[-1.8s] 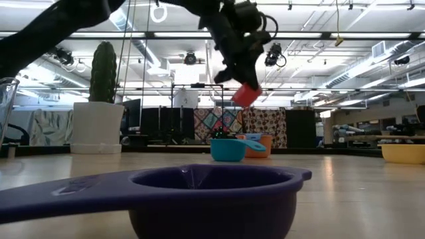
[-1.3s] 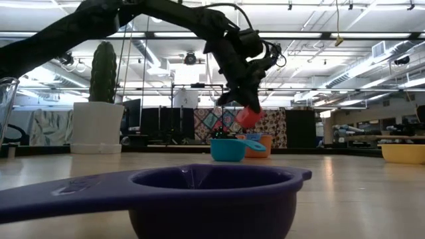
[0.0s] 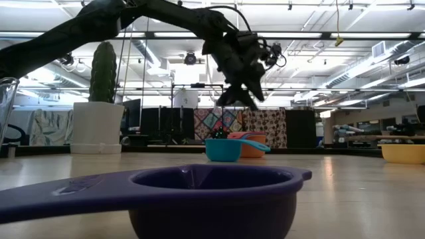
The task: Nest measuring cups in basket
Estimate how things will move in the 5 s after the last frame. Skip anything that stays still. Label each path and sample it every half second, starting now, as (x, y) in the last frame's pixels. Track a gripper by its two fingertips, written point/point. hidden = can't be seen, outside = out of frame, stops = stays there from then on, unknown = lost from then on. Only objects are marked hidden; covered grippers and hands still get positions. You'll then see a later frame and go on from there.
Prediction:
teal measuring cup: (227, 149) (227, 149) (227, 149) (227, 149) (227, 149) (227, 149) (227, 149) (222, 147) (223, 123) (232, 96) (242, 104)
robot's left gripper: (256, 108)/(262, 101) (246, 61)/(249, 51) (208, 29)/(210, 19) (176, 9)/outside outside outside outside outside outside outside outside
robot's right gripper: outside outside outside (273, 6)/(269, 13) (233, 45)/(232, 51) (232, 97)/(231, 101) (231, 141)/(230, 143) (222, 148)/(222, 148) (211, 107)/(212, 108) (221, 94)/(222, 95) (236, 106)/(237, 106)

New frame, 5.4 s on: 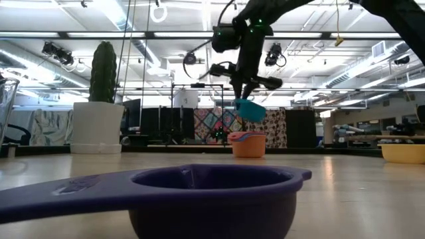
teal measuring cup: (250, 111) (250, 116) (247, 130) (245, 138) stops
robot's right gripper: (239, 110)/(240, 110) (238, 116)/(239, 116) (236, 131)/(237, 131) (222, 123)/(229, 125) (194, 36)/(198, 43) outside outside outside outside (388, 68)/(393, 69) (399, 124)/(403, 122)

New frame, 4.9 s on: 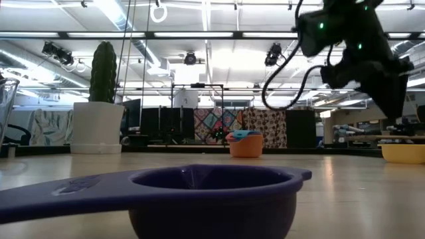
yellow measuring cup: (405, 153) (406, 153) (405, 152) (399, 150) (343, 99) (283, 66) (263, 84) (248, 110) (245, 121) (244, 128) (246, 130)
robot's right gripper: (398, 119)/(402, 117) (407, 142)/(411, 140) (404, 152)/(407, 150) (397, 155)/(398, 155) (327, 101)/(328, 101) (274, 57)/(275, 57) (229, 78)/(230, 78) (235, 110)/(237, 110) (236, 123)/(237, 124) (223, 121)/(230, 123) (227, 122)/(234, 124)

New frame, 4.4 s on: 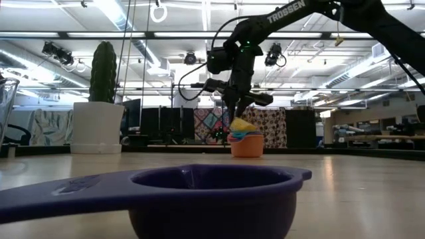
yellow measuring cup: (244, 127) (245, 130) (247, 133) stops
robot's right gripper: (231, 123)/(234, 124) (222, 121)/(230, 123) (239, 124)/(241, 124) (234, 50)/(235, 51) outside outside outside outside outside outside outside

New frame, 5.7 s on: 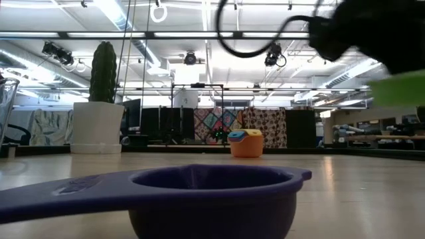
red measuring cup: (245, 141) (245, 141) (245, 141) (245, 141) (244, 141) (243, 141) (244, 141) (246, 141) (251, 141) (250, 141) (255, 141)
teal measuring cup: (244, 139) (244, 139) (244, 139) (244, 139) (243, 139) (242, 139) (244, 139) (245, 139) (250, 139) (250, 139) (255, 139)
yellow measuring cup: (248, 135) (248, 135) (248, 135) (248, 135) (247, 135) (247, 136) (249, 136) (250, 136) (255, 135) (255, 135) (260, 135)
green measuring cup: (402, 90) (278, 76) (249, 85) (256, 103) (254, 119) (248, 117) (247, 125) (247, 128) (253, 128) (254, 123) (260, 127)
orange measuring cup: (247, 146) (247, 146) (247, 146) (247, 146) (246, 146) (245, 146) (245, 146) (247, 146) (252, 146) (252, 146) (256, 146)
light blue measuring cup: (246, 143) (246, 143) (246, 143) (246, 143) (245, 143) (244, 143) (245, 143) (246, 143) (252, 143) (251, 143) (256, 143)
robot's right gripper: outside (277, 82)/(279, 83) (258, 92)/(259, 92) (259, 111)/(259, 111) (257, 127)/(258, 127) (250, 122)/(251, 122) (249, 135)/(250, 135) (247, 131)/(251, 133) (253, 131)/(256, 133) (256, 130)/(256, 131) (261, 132)/(261, 132)

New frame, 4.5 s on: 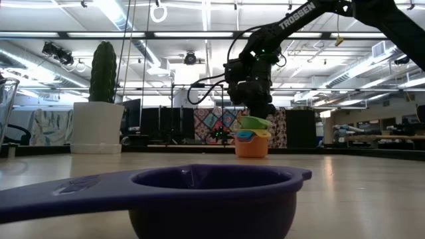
red measuring cup: (250, 141) (255, 141) (260, 141) (265, 141) stops
teal measuring cup: (250, 139) (255, 139) (260, 139) (265, 139) stops
yellow measuring cup: (255, 135) (260, 135) (265, 135) (270, 135) stops
green measuring cup: (254, 123) (260, 127) (265, 130) (270, 133) stops
orange measuring cup: (252, 146) (256, 146) (261, 146) (265, 146) stops
light blue measuring cup: (251, 143) (256, 143) (260, 143) (265, 143) stops
robot's left gripper: outside outside outside outside (149, 32)/(152, 28) (172, 75)/(172, 75) (205, 91)/(205, 91) (233, 131)/(233, 131) (242, 139)/(242, 139) (248, 133)/(248, 133) (245, 148)/(245, 148)
robot's right gripper: (256, 130)/(256, 131) (261, 132)/(261, 132) (265, 126)/(265, 128) (257, 95)/(259, 97) (260, 87)/(260, 87) (277, 60)/(277, 60) (306, 95)/(306, 95) (302, 125)/(302, 125) (299, 135)/(299, 135) (290, 148)/(290, 148) (284, 145)/(284, 145)

